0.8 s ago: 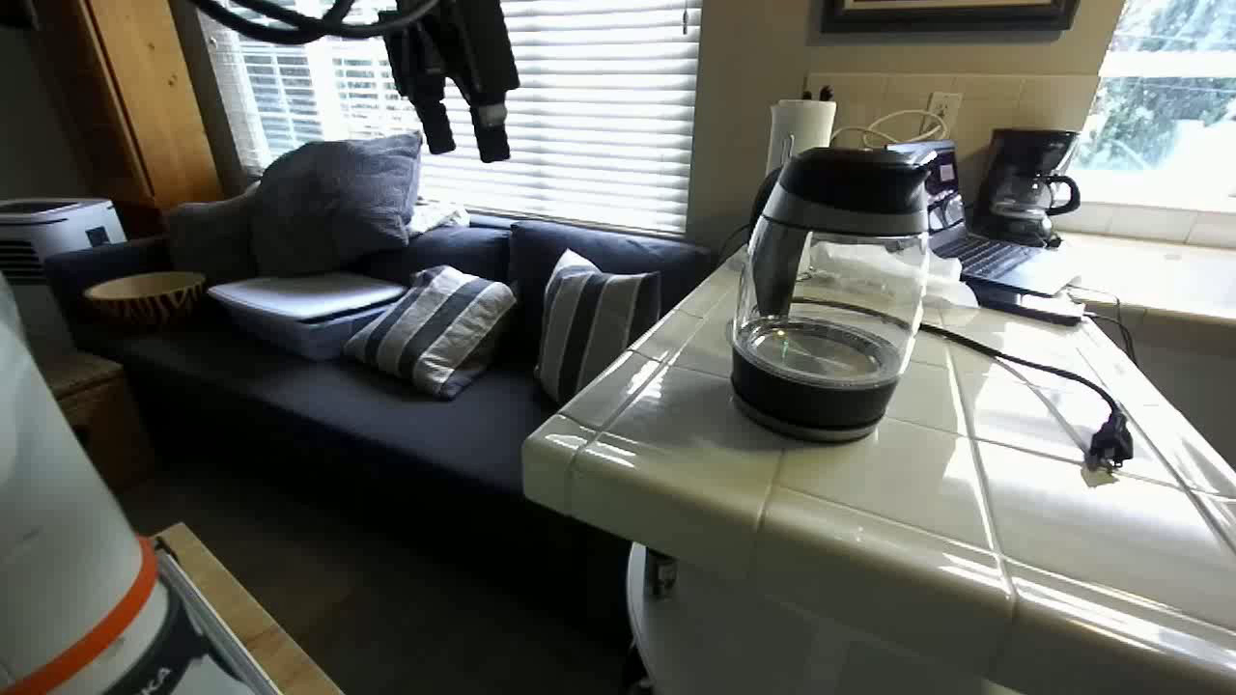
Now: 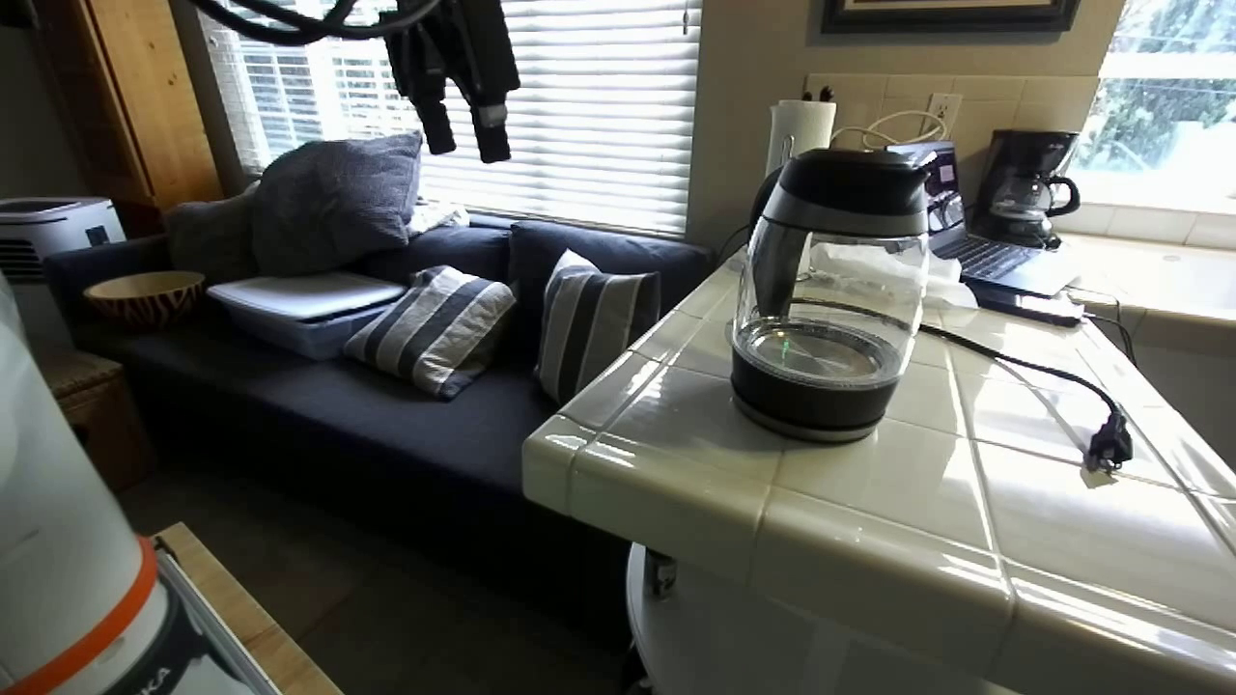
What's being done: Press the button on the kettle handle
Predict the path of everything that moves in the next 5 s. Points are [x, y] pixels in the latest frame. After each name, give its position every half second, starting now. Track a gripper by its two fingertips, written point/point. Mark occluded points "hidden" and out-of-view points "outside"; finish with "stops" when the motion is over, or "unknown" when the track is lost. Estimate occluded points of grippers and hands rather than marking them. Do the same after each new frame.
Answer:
gripper: [495, 163]/[446, 155] [495, 163]/[446, 155] [495, 162]/[446, 155] [490, 143]/[451, 142] [524, 114]/[508, 125] [644, 94]/[635, 113] [686, 118]/[685, 121] [731, 106]/[731, 106] [768, 97]/[767, 98] [773, 105]/[773, 106] [784, 140]/[784, 141]

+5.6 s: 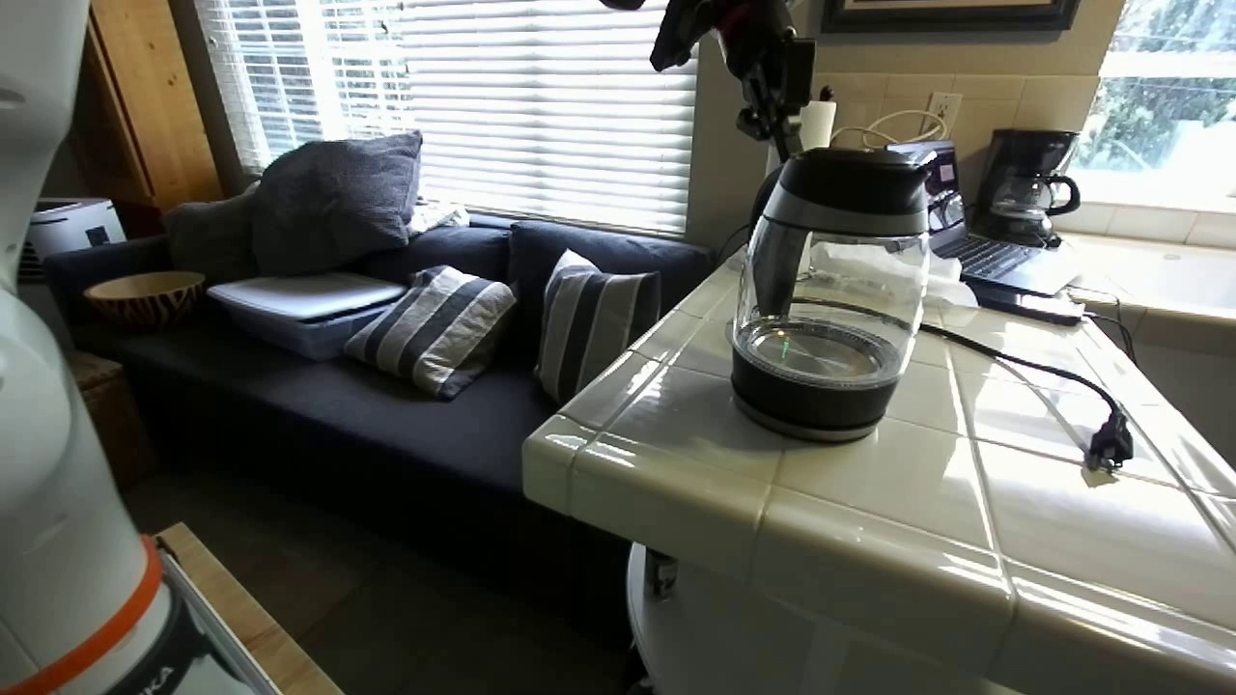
gripper: [792, 159]/[792, 160] [793, 160]/[792, 161] [794, 160]/[794, 161] [793, 159]/[792, 160] [766, 155]/[766, 155] [760, 163]/[760, 163] [770, 181]/[769, 181] [772, 185]/[772, 185] [758, 155]/[757, 155] [753, 79]/[730, 99] [775, 35]/[704, 55]

